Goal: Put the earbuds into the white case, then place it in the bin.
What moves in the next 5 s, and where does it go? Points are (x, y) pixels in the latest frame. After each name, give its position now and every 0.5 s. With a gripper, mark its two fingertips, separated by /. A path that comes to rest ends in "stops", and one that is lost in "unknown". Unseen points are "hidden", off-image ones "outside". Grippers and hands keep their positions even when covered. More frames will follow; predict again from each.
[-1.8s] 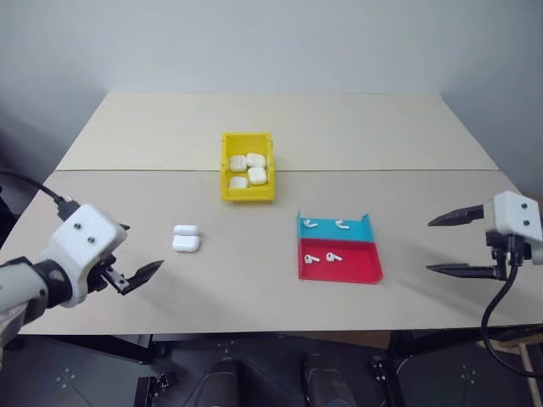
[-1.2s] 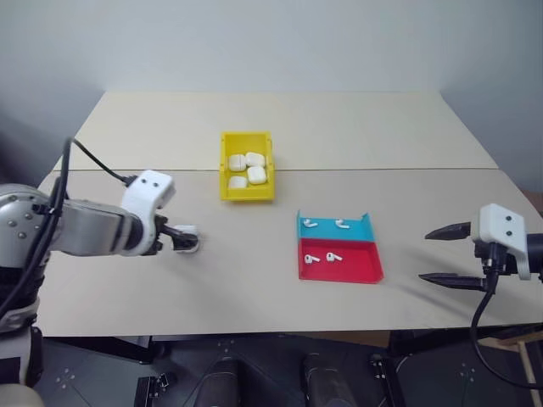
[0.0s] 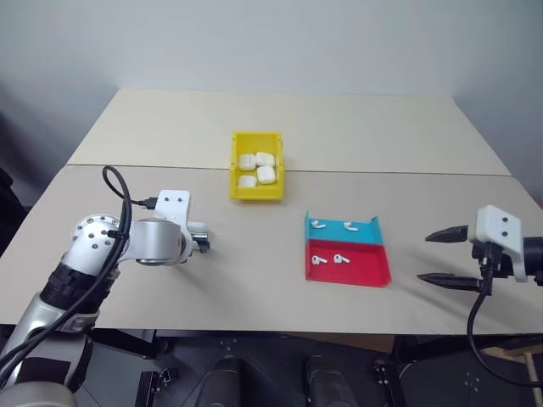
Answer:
white earbud charging case: (195, 235) (195, 235) (196, 235) (198, 233) (196, 232) (229, 216) (260, 249) (259, 271) stops
left gripper: (174, 242)/(208, 245) (178, 242)/(212, 244) (181, 241)/(214, 244) (183, 239)/(214, 241) (181, 236)/(208, 238) (218, 216)/(242, 229) (251, 240)/(273, 267) (250, 257)/(273, 292) (247, 261)/(271, 296) stops
right gripper: (424, 239)/(417, 276) (426, 242)/(418, 279) (428, 243)/(419, 280) (428, 246)/(419, 281) (428, 241)/(418, 277) (412, 220)/(405, 259) (364, 231)/(363, 272) (342, 242)/(341, 273) (339, 247)/(338, 269) stops

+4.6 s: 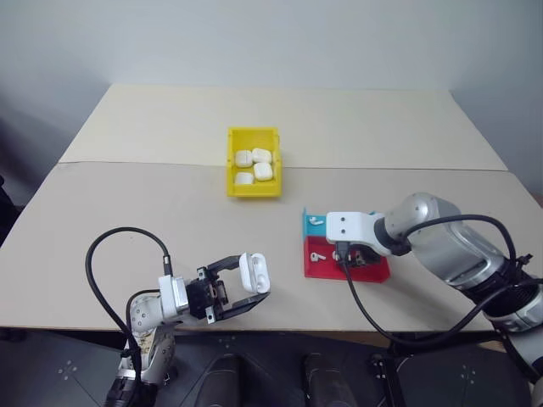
white earbud charging case: (255, 273) (255, 273) (255, 272) (255, 272) (258, 266) (275, 239) (293, 233) (295, 234) (295, 235) (292, 240) (276, 253)
white earbud: (339, 256) (339, 256) (339, 256) (339, 256) (343, 247) (353, 205) (325, 207) (304, 216) (302, 220) (297, 226) (281, 242)
left gripper: (245, 259)/(270, 293) (246, 259)/(270, 293) (245, 259)/(269, 291) (245, 259)/(269, 291) (249, 252)/(274, 285) (265, 226)/(294, 262) (284, 221)/(308, 261) (286, 221)/(311, 264) (286, 223)/(311, 265) (283, 227)/(307, 267) (268, 238)/(289, 275)
right gripper: (339, 249)/(339, 266) (338, 250)/(338, 266) (339, 254)/(339, 261) (339, 254)/(339, 260) (342, 243)/(341, 250) (349, 198)/(347, 212) (320, 196)/(318, 216) (300, 206)/(299, 225) (297, 209)/(296, 229) (298, 210)/(297, 234) (317, 199)/(316, 232)

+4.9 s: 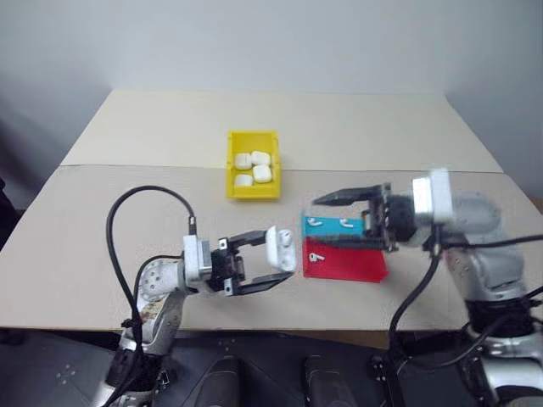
white earbud charging case: (281, 249) (256, 270) (260, 270) (260, 270) (259, 270) (259, 271) (259, 270) (259, 270) (268, 247) (298, 209) (311, 214)
white earbud: (286, 237) (259, 259) (263, 259) (262, 259) (261, 259) (261, 260) (261, 259) (261, 259) (269, 236) (300, 198) (314, 203)
white earbud: (347, 223) (347, 223) (345, 223) (344, 223) (340, 222) (339, 221) (339, 221) (338, 221) (348, 181) (382, 152) (340, 208)
left gripper: (272, 234)/(294, 272) (249, 255)/(267, 287) (253, 257)/(271, 288) (252, 257)/(271, 288) (251, 257)/(270, 288) (251, 258)/(270, 289) (251, 258)/(270, 289) (251, 257)/(270, 288) (259, 235)/(281, 267) (287, 199)/(311, 235) (300, 203)/(324, 241)
right gripper: (311, 202)/(310, 238) (342, 189)/(340, 209) (342, 215)/(340, 231) (343, 215)/(341, 231) (340, 215)/(339, 230) (337, 215)/(336, 228) (337, 217)/(336, 225) (336, 217)/(335, 225) (345, 178)/(343, 187) (380, 143)/(376, 153) (342, 199)/(335, 213)

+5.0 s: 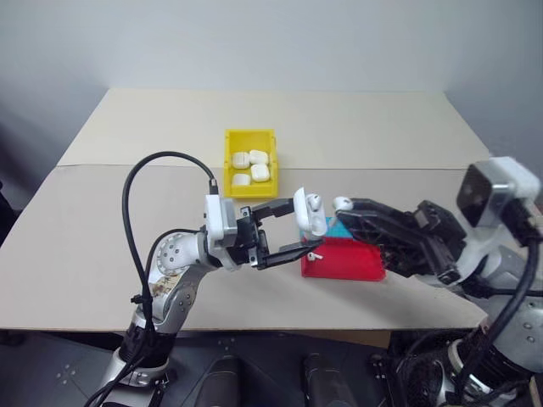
white earbud charging case: (311, 214) (310, 217) (311, 215) (310, 217) (315, 222) (328, 225) (338, 225) (339, 226) (340, 227) (331, 202) hidden
white earbud: (314, 203) (314, 206) (315, 203) (313, 205) (318, 210) (330, 214) (340, 214) hidden hidden hidden hidden
white earbud: (340, 208) (327, 215) (324, 219) (319, 225) (323, 230) (335, 234) (344, 234) hidden hidden hidden hidden
left gripper: (300, 203)/(324, 241) (300, 208)/(326, 246) (302, 205)/(327, 243) (301, 207)/(325, 245) (306, 211)/(330, 248) (320, 214)/(339, 249) (329, 214)/(346, 248) (331, 214)/(347, 247) (333, 214)/(348, 247) (321, 191)/(341, 222) (269, 158)/(292, 167)
right gripper: (342, 199)/(335, 213) (328, 207)/(322, 222) (325, 208)/(318, 225) (330, 208)/(325, 228) (344, 210)/(341, 227) (339, 217)/(337, 227) (339, 223)/(339, 227) (333, 222)/(333, 226) (326, 221)/(327, 226) (350, 162)/(350, 167) (361, 170)/(360, 175)

